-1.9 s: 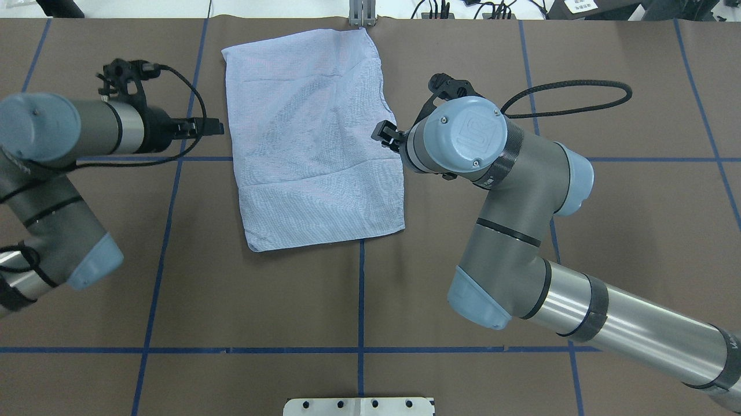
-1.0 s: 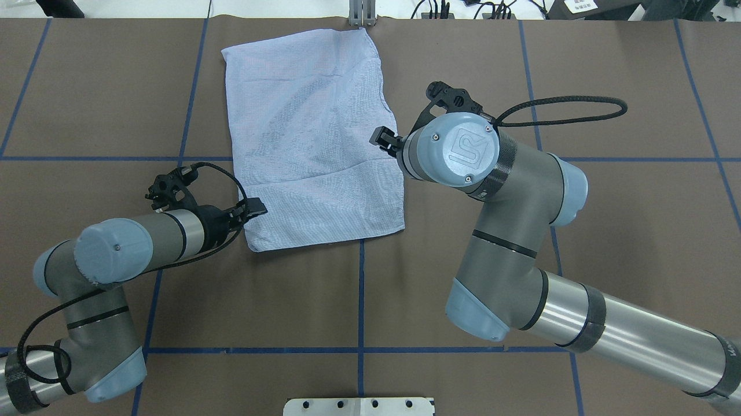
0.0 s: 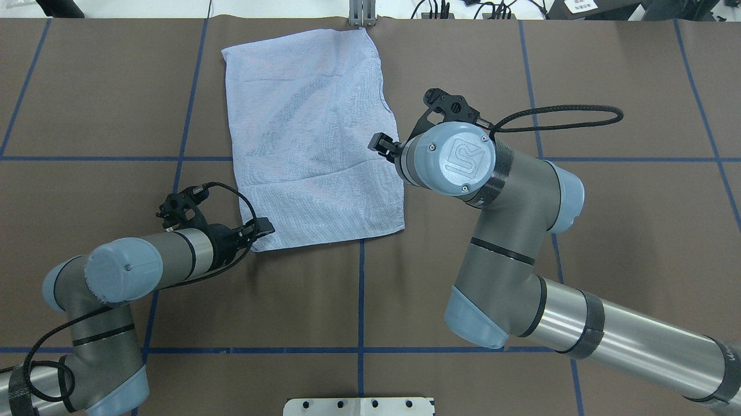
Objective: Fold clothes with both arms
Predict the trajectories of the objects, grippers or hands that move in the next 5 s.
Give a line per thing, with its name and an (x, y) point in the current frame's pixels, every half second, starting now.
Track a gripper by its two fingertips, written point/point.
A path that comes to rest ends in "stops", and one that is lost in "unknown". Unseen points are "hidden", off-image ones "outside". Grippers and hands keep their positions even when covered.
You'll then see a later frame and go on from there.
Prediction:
robot's left gripper: (251, 240)/(273, 227) (265, 233)/(265, 233) stops
robot's right gripper: (384, 152)/(425, 174) (378, 164)/(415, 188) (372, 190)/(398, 216) (368, 199)/(385, 218) (367, 206)/(384, 224) (367, 206)/(384, 224) (361, 203)/(377, 222) (361, 208)/(365, 212) (370, 208)/(370, 208) (370, 203)/(389, 210) (342, 189)/(385, 196)

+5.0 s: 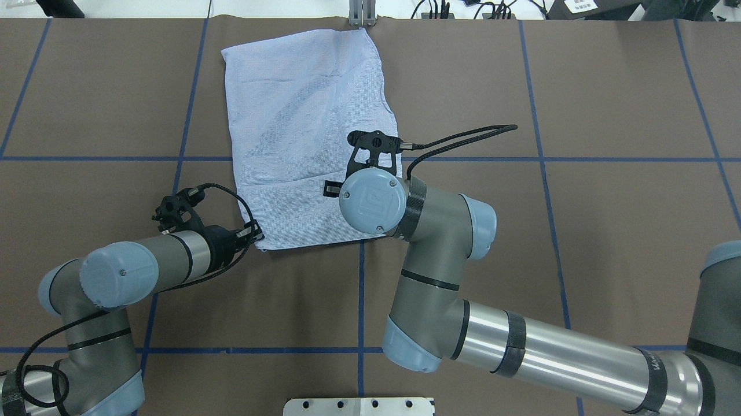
light blue striped garment: (314, 140) (314, 140) (314, 140) (314, 140) (314, 140) (314, 140) (314, 140) (315, 140) (314, 140) (319, 152) (331, 181)
robot's left gripper: (262, 234)/(262, 234) (262, 234)/(262, 234) (262, 234)/(262, 234) (263, 234)/(263, 233) (264, 233)/(264, 233) (264, 233)/(264, 233) (263, 233)/(264, 233) (264, 233)/(264, 233) (264, 233)/(265, 233) (273, 231)/(273, 231) (280, 235)/(280, 235)
robot's right gripper: (342, 189)/(385, 196) (334, 173)/(377, 184) (350, 184)/(394, 189) (364, 203)/(398, 213) (365, 207)/(395, 218) (358, 211)/(387, 224) (356, 212)/(384, 225) (361, 216)/(375, 223) (361, 217)/(362, 218) (367, 212)/(369, 213) (390, 226)/(392, 227)

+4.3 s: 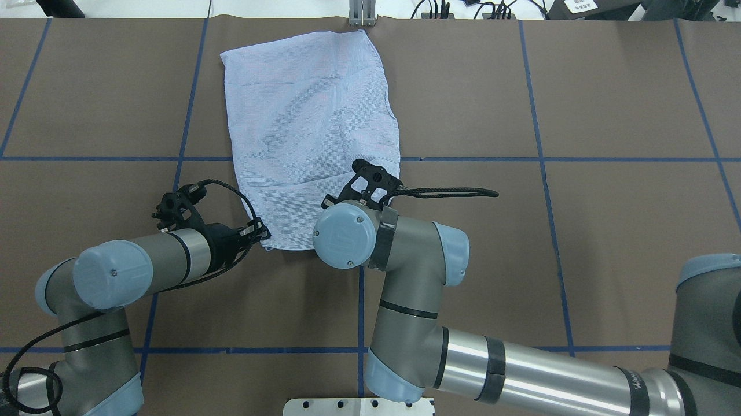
light blue striped garment: (314, 141) (326, 169) (338, 197) (342, 207) (340, 198) (333, 192) (331, 188) stops
robot's left gripper: (268, 232)/(268, 232) (279, 233)/(279, 233) (279, 240)/(279, 240) (277, 253)/(278, 253) (283, 200)/(284, 200) (257, 155)/(257, 154) (257, 147)/(258, 147) (264, 144)/(265, 144) (243, 124)/(267, 122) (170, 103)/(214, 110) (49, 81)/(92, 103)
robot's right gripper: (358, 213)/(359, 214) (387, 214)/(389, 215) (399, 250)/(402, 251) (413, 248)/(416, 249) (387, 184)/(389, 185) (362, 148)/(364, 149) (354, 143)/(356, 144) (347, 142)/(354, 144) (332, 112)/(365, 122) (428, 85)/(475, 89) (637, 98)/(687, 87)

